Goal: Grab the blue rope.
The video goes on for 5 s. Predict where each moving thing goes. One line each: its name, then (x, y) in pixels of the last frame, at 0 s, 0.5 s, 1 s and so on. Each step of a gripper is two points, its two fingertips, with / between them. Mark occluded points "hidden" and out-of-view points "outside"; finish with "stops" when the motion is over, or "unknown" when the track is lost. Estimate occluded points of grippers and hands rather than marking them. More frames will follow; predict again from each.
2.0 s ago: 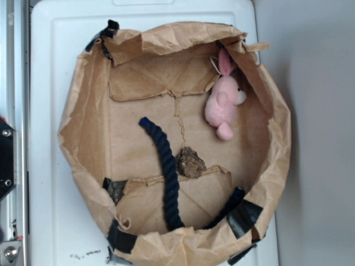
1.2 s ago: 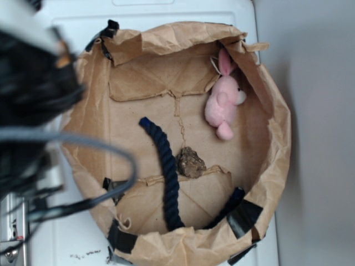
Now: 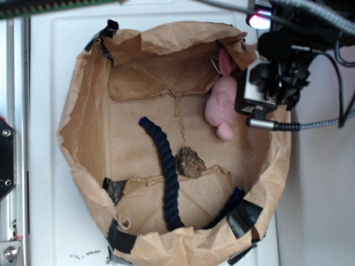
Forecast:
blue rope: (175, 187) (175, 187) (175, 187) (175, 187) (175, 187) (175, 187) (175, 187) (175, 191) (176, 195) (177, 198) (177, 198)
brown paper bag: (175, 144) (175, 144) (175, 144) (175, 144) (175, 144) (175, 144) (177, 145) (176, 148) (176, 152) stops
brown rock: (191, 163) (191, 163) (191, 163) (191, 163) (191, 163) hidden (191, 163) (191, 167) (192, 170) (192, 173) (192, 173)
black robot gripper: (308, 50)/(269, 44) (286, 67)/(251, 56) (219, 114)/(189, 94) (202, 127)/(176, 103) (199, 130)/(173, 104) (197, 159)/(171, 134) (179, 198)/(156, 174) (175, 201)/(155, 179) (176, 202)/(155, 181) (178, 202)/(157, 182) (186, 196)/(160, 175)

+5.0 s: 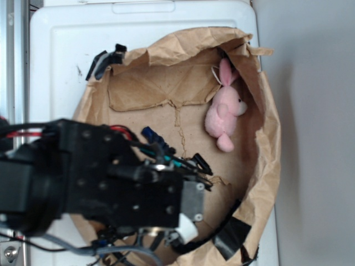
brown rock: (192, 173) hidden hidden hidden (189, 184) (189, 182) hidden hidden (185, 171) hidden hidden
black robot gripper: (186, 196)/(160, 175) (202, 177)/(175, 153) (212, 178)/(184, 155) (210, 195)/(180, 174) (207, 209)/(174, 191) (205, 207)/(169, 191) (205, 205)/(166, 192) (203, 212)/(164, 198) (200, 212)/(158, 198) (200, 190)/(156, 178) (197, 194)/(154, 182)

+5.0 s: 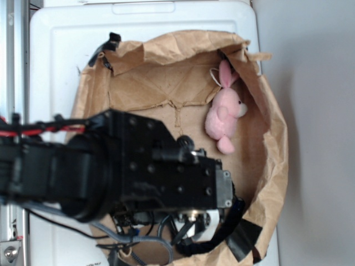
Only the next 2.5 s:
blue rope: (177, 202) (178, 202) (179, 201) (182, 196) (189, 180) (187, 150)
black robot gripper: (197, 194)/(154, 182) (192, 220)/(158, 209) (187, 225)/(165, 218) (183, 218)/(169, 214) (181, 188)/(168, 184) (179, 151)/(164, 146)

